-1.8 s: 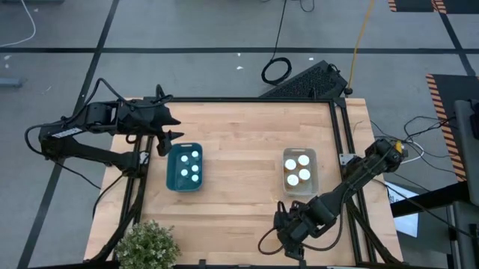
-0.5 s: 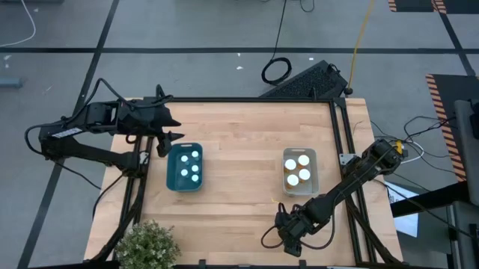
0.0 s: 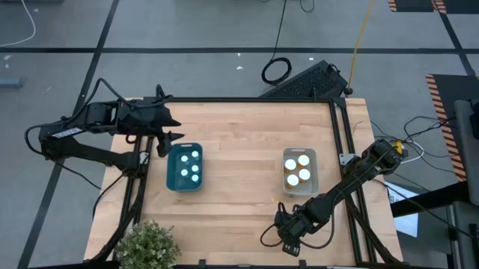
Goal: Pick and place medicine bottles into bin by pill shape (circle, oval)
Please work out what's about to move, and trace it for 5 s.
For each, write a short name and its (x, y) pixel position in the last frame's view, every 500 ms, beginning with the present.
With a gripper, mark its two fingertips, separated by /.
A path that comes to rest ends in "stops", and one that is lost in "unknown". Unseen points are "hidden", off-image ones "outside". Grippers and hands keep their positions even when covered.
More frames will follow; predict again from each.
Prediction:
robot's left gripper: (182, 125)/(185, 135) (182, 125)/(185, 135) (182, 124)/(185, 135) (181, 124)/(185, 134) (181, 123)/(185, 133) (181, 123)/(185, 133) (181, 122)/(185, 132) (180, 119)/(184, 129) (179, 117)/(184, 126) (176, 110)/(182, 119) (179, 119)/(182, 124)
robot's right gripper: (287, 242)/(290, 233) (279, 232)/(283, 224) (283, 201)/(289, 195) (310, 182)/(317, 176) (306, 188)/(312, 182) (304, 187)/(311, 182) (303, 186)/(310, 181) (303, 188)/(310, 181) (304, 190)/(311, 184) (298, 173)/(302, 168) (284, 134)/(284, 134)

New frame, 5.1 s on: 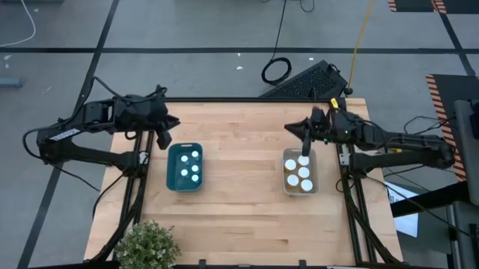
robot's left gripper: (180, 120)/(181, 123) (186, 125)/(186, 126) (191, 137)/(191, 138) (192, 143)/(192, 143) (195, 144)/(195, 144) (195, 148)/(195, 148) (194, 154)/(194, 154) stops
robot's right gripper: (284, 127)/(285, 127) (285, 121)/(285, 121) (285, 141)/(285, 141) (295, 148)/(295, 148) (297, 150)/(297, 150) (298, 151)/(298, 151) (298, 154)/(298, 154) stops

